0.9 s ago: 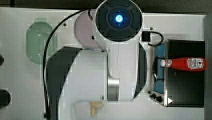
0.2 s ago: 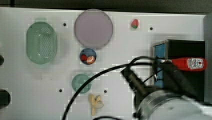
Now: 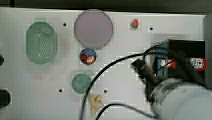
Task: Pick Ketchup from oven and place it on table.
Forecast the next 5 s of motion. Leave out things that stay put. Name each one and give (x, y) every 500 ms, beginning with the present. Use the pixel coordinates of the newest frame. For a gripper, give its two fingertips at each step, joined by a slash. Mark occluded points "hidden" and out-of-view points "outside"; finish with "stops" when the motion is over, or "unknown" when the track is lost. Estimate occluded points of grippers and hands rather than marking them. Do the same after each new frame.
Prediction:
red ketchup bottle: (185, 64) (185, 64) (185, 64) (185, 64) (186, 65) (190, 63) (189, 63) (169, 41) hidden hidden hidden
gripper: (154, 92)/(138, 68) (181, 82)/(174, 61) (197, 77)/(193, 57) (192, 73)/(192, 56) (188, 75)/(188, 59) (192, 69)/(192, 58) (191, 71)/(191, 58) (185, 50)/(182, 33) (123, 44)/(113, 30) (109, 66)/(101, 58) (114, 71)/(106, 63)

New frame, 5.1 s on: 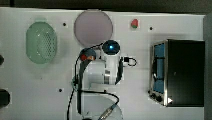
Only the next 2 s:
gripper: (114, 72)/(107, 64) (117, 74)/(108, 64) (115, 59)/(103, 46) (136, 52)/(116, 30) (140, 59)/(121, 37)

